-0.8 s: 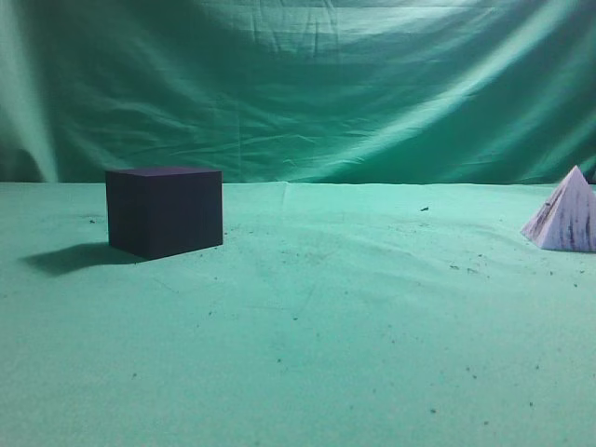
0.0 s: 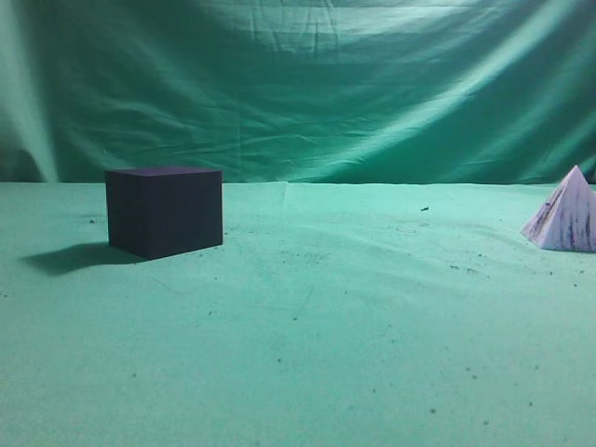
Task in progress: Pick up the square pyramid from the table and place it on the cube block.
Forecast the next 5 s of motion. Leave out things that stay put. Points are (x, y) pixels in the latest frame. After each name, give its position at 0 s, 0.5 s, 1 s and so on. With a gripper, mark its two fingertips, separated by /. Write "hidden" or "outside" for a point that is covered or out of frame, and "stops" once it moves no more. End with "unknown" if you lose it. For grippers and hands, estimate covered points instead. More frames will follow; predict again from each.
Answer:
white marbled pyramid: (571, 216) (571, 216) (571, 216) (571, 216) (571, 216) (571, 216) (571, 216) (560, 183) (466, 70) (271, 78) (171, 137)
black robot gripper: outside outside outside outside outside (519, 188)/(594, 190) (521, 242)/(594, 243) (524, 200)/(584, 199) (443, 66)/(491, 63) (249, 71)/(297, 69) (151, 122)/(190, 123)

